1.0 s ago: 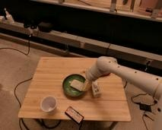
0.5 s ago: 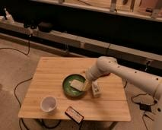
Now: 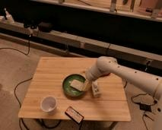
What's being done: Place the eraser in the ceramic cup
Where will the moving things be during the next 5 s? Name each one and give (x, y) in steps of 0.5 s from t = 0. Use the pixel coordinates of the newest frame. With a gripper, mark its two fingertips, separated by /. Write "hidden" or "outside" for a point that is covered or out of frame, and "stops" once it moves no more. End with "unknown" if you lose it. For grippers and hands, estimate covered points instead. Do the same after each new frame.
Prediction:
robot's right gripper: (84, 89)/(81, 74) (84, 89)/(81, 74) (84, 89)/(81, 74) (84, 89)/(81, 74) (84, 90)/(81, 74) (82, 95)/(79, 79) (80, 101)/(77, 85) (77, 104)/(74, 87) (76, 112)/(73, 94) (78, 119)/(74, 100) (77, 123)/(75, 104)

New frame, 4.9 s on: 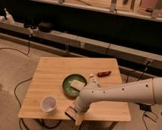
black eraser with orange label: (74, 115) (74, 115) (74, 115) (74, 114) (77, 110) (79, 104) (70, 92) (55, 92) (46, 95) (46, 98) (48, 101)
robot's right gripper: (77, 123)/(74, 104) (76, 124)/(75, 106) (74, 121)/(74, 111) (74, 115)/(73, 114) (78, 109)/(78, 108) (81, 104)/(80, 103) (73, 92)/(72, 90) (58, 93)/(57, 92) (52, 98)/(46, 92) (54, 103)/(41, 90) (54, 104)/(41, 91)

